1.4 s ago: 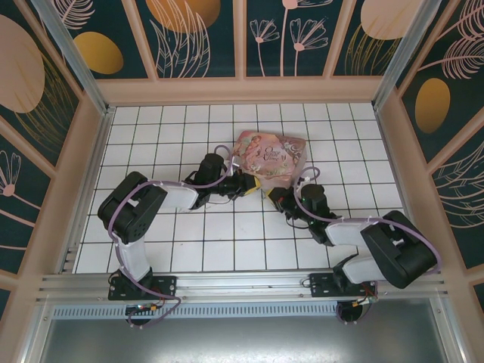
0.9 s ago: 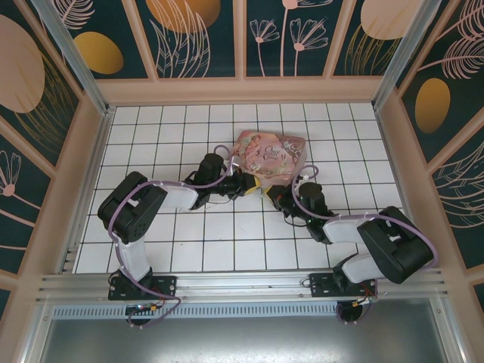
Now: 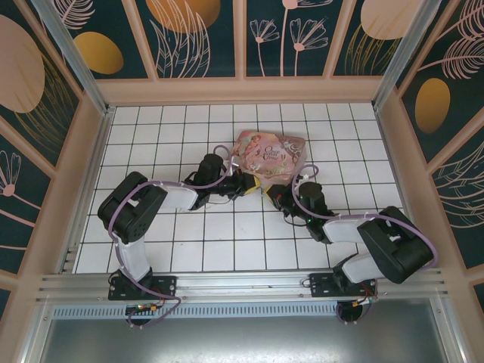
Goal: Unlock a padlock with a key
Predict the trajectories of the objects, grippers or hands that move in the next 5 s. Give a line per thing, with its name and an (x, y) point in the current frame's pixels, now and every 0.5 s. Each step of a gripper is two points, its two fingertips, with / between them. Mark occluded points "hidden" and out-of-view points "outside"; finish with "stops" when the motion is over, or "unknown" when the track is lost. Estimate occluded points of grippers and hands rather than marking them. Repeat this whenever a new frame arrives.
robot's right gripper: (266, 187)/(266, 187) (266, 187)/(266, 187) (267, 187)/(267, 187) (267, 185)/(267, 185) (267, 181)/(267, 181) (267, 179)/(267, 179) (264, 179)/(264, 179) (267, 176)/(267, 176) (265, 178)/(265, 178) (269, 182)/(270, 182) (272, 187)/(272, 187)

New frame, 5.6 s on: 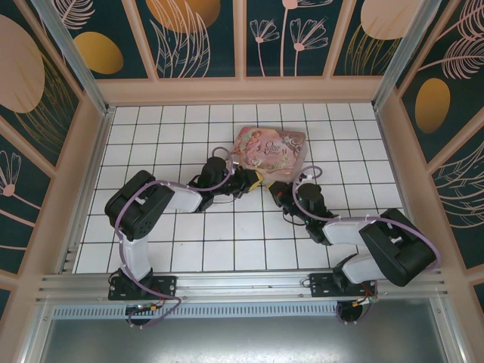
pink illustrated tin box: (269, 155) (269, 155) (269, 155) (269, 155) (269, 155) (269, 154) (267, 152) (264, 150) (261, 148) stops
small silver key: (267, 188) (267, 187) (267, 186) (267, 186) (267, 186) (266, 186) (265, 184) (264, 182) stops
robot's right gripper: (269, 183)/(269, 183) (269, 183)/(269, 183) (272, 181)/(272, 181) (271, 179)/(271, 179) (272, 183)/(272, 183) (270, 180)/(270, 180) (268, 179)/(268, 179) (266, 175)/(266, 176) (265, 175)/(265, 175) stops

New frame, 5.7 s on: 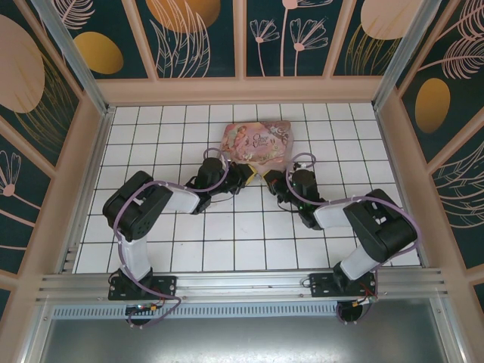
pink illustrated tin box: (256, 146) (255, 145) (254, 145) (253, 144) (251, 143) (242, 140) (245, 142) (249, 144) (252, 147) (256, 149) (256, 149)
small blue padlock: (256, 173) (256, 172) (256, 172) (254, 172) (252, 170) (246, 166) (248, 169) (250, 172) (251, 174) (253, 176) hidden
small silver key: (261, 178) (261, 177) (260, 176) (259, 176) (256, 174) (250, 171) (252, 175) (253, 177) (255, 180) (256, 182) hidden
robot's left gripper: (256, 170)/(256, 169) (256, 170)/(256, 169) (255, 170)/(256, 168) (254, 169)/(255, 167) (252, 168)/(253, 166) (247, 165)/(247, 163) (249, 167)/(250, 165) (252, 171)/(253, 170) stops
robot's right gripper: (264, 172)/(264, 172) (265, 172)/(265, 173) (265, 167)/(265, 167) (262, 170)/(262, 170) (257, 167)/(257, 167) (251, 164)/(251, 164) (250, 168)/(254, 174) (255, 181)/(267, 186) (262, 189)/(275, 186) (264, 190)/(273, 186) (259, 185)/(268, 180)

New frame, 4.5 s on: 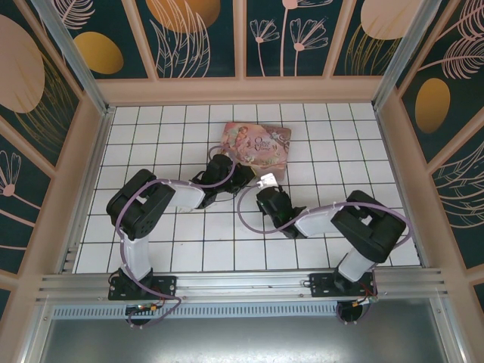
robot's right gripper: (264, 190)/(273, 186) (259, 185)/(268, 180) (261, 179)/(269, 175) (260, 176)/(263, 175) (260, 175)/(260, 175) (262, 177)/(270, 175) (261, 184)/(272, 179) (263, 179)/(272, 175) (263, 177)/(270, 173) (263, 173)/(268, 171) (261, 172)/(262, 172)

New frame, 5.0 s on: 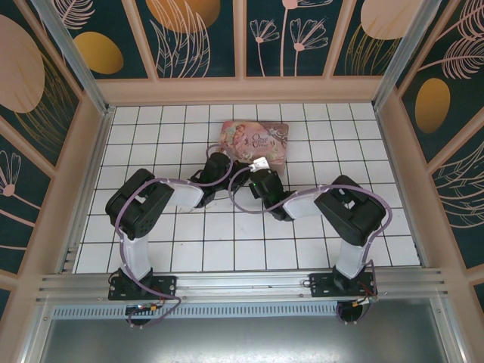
small blue padlock: hidden (253, 176) (252, 176) (252, 176) (252, 170) (255, 167) (255, 167) (254, 166) stops
small silver key: hidden (256, 181) (256, 182) (255, 182) hidden (250, 174) (249, 174) (249, 174) stops
robot's left gripper: (254, 170)/(255, 168) (255, 170)/(256, 168) (254, 175)/(255, 173) (252, 175)/(253, 174) (245, 182)/(255, 176) (229, 166)/(245, 156) (219, 152)/(236, 141) (219, 153)/(236, 143) (220, 153)/(237, 144) (224, 156)/(241, 147) (228, 164)/(244, 156)
robot's right gripper: (261, 172)/(262, 172) (257, 175)/(267, 173) (261, 178)/(273, 179) (258, 171)/(269, 175) (264, 157)/(274, 162) (269, 157)/(279, 161) (260, 168)/(269, 171) (251, 163)/(260, 164) (256, 163)/(256, 163) (263, 172)/(263, 173) (256, 165)/(266, 166)

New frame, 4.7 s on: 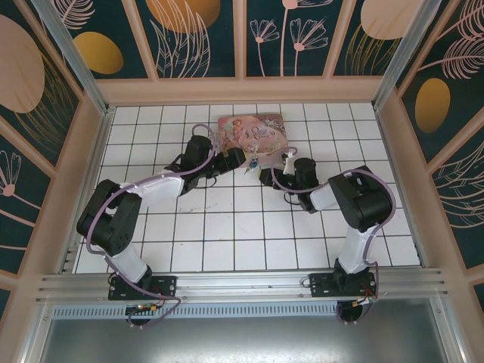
pink illustrated tin box: (253, 141) (251, 138) (250, 136) (248, 135) (247, 134) (246, 135) (245, 135) (242, 137) stops
robot's left gripper: (228, 161)/(244, 153) (229, 164)/(245, 157) (230, 164)/(245, 157) (231, 163)/(246, 156) (232, 162)/(246, 154) (232, 163)/(247, 156) (234, 167)/(245, 165) (237, 169)/(246, 169) (238, 166)/(244, 166) stops
robot's right gripper: (260, 171)/(268, 172) (253, 162)/(263, 162) (247, 158)/(256, 158) (243, 156)/(250, 156) (245, 155)/(247, 155) (247, 155)/(247, 155) (248, 157)/(248, 157) stops

